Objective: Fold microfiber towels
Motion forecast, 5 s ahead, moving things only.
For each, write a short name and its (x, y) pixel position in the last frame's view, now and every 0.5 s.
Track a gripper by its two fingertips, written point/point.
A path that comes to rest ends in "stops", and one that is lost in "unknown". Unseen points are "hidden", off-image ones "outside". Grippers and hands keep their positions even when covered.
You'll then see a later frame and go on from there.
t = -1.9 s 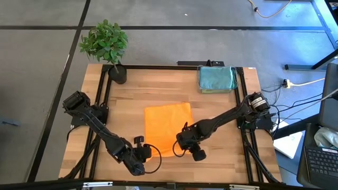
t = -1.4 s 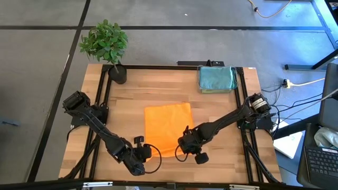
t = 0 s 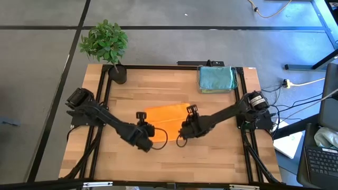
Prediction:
robot's left gripper: (148, 125)/(148, 125) (150, 117)/(150, 117) (150, 114)/(150, 114) (149, 110)/(149, 111) (143, 108)/(144, 112) (151, 118)/(152, 121) (148, 118)/(149, 121) (149, 131)/(151, 134) (152, 139)/(153, 142) stops
robot's right gripper: (193, 117)/(193, 117) (191, 109)/(191, 109) (189, 105)/(189, 105) (189, 103)/(189, 102) (190, 101)/(190, 97) (179, 134)/(179, 130) (186, 128)/(186, 124) (188, 113)/(188, 110) (180, 143)/(178, 138) (169, 152)/(168, 149) (169, 152)/(167, 147)

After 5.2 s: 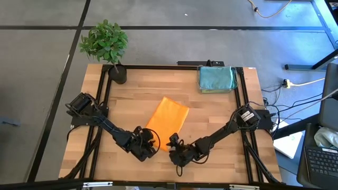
orange microfiber towel: (165, 123) (165, 123) (166, 125) (167, 127) (168, 127) (168, 127) (169, 127) (169, 127) (169, 127) (168, 134) (167, 135)
robot's left gripper: (153, 138)/(155, 141) (153, 138)/(155, 141) (152, 141)/(154, 144) (153, 152)/(152, 155) (154, 150)/(153, 155) (152, 151)/(151, 156) (153, 148)/(152, 153) (155, 148)/(154, 154) (155, 147)/(155, 152) (157, 152)/(157, 152) (157, 159)/(157, 159)
robot's right gripper: (169, 152)/(166, 145) (168, 152)/(166, 146) (170, 152)/(170, 151) (171, 152)/(171, 151) (170, 148)/(170, 148) (172, 147)/(172, 147) (170, 147)/(170, 147) (170, 145)/(170, 145) (171, 145)/(171, 145) (178, 148)/(178, 148) (183, 149)/(183, 149)

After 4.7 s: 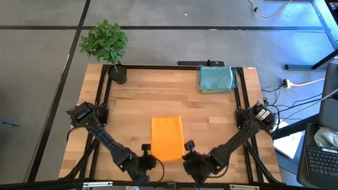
orange microfiber towel: (167, 138) (167, 134) (167, 130) (166, 128) stops
robot's left gripper: (156, 162)/(156, 162) (157, 144)/(157, 144) (156, 127)/(156, 127) (154, 124)/(154, 124) (154, 120)/(154, 123) (149, 122)/(149, 125) (159, 137)/(159, 140) (159, 139)/(159, 142) (157, 140)/(157, 143) stops
robot's right gripper: (183, 158)/(183, 157) (183, 136)/(183, 136) (181, 123)/(181, 123) (178, 118)/(178, 117) (178, 116)/(178, 114) (177, 129)/(176, 123) (178, 139)/(177, 133) (173, 140)/(172, 134) (168, 140)/(167, 134) (168, 140)/(167, 134) (168, 139)/(168, 138)

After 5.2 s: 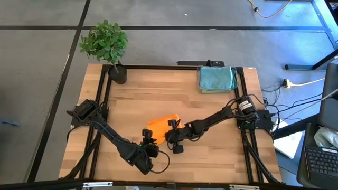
orange microfiber towel: (165, 128) (182, 115) (193, 103) (202, 91) (212, 78) stops
robot's right gripper: (168, 140)/(168, 139) (182, 119)/(182, 118) (202, 84)/(202, 83) (215, 62)/(215, 62) (212, 82)/(212, 81) (205, 81)/(206, 76) (215, 81)/(220, 75) (225, 89)/(229, 83) (221, 98)/(224, 91) (222, 88)/(224, 85) (223, 72)/(224, 72)

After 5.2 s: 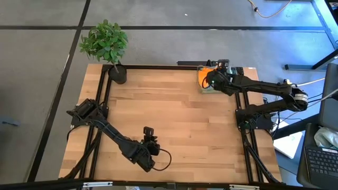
robot's left gripper: (157, 137)/(157, 140) (157, 138)/(157, 141) (157, 138)/(157, 141) (157, 138)/(157, 141) (156, 139)/(156, 142) (161, 131)/(160, 134) (162, 129)/(162, 132) (162, 131)/(162, 133) stops
robot's right gripper: (219, 67)/(219, 67) (222, 82)/(222, 82) (221, 91)/(221, 88) (228, 84)/(230, 81) (226, 81)/(230, 79) (219, 79)/(228, 78) (222, 78)/(230, 78) (222, 79)/(229, 79) (225, 76)/(226, 76) (225, 76)/(228, 76) (229, 70)/(238, 66)

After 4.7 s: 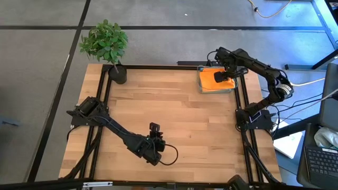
robot's left gripper: (163, 133)/(162, 136) (163, 133)/(163, 136) (163, 133)/(163, 136) (164, 133)/(163, 136) (164, 132)/(164, 135) (162, 113)/(162, 113) (147, 110)/(147, 110) (134, 106)/(134, 106) (132, 113)/(132, 113) (132, 111)/(132, 111) (132, 103)/(132, 103)
robot's right gripper: (227, 80)/(233, 78) (222, 72)/(231, 68) (224, 82)/(229, 81) (226, 73)/(230, 72) (209, 79)/(213, 76) (203, 104)/(204, 102) (202, 110)/(202, 109) (210, 113)/(210, 113) (213, 114)/(213, 113) stops

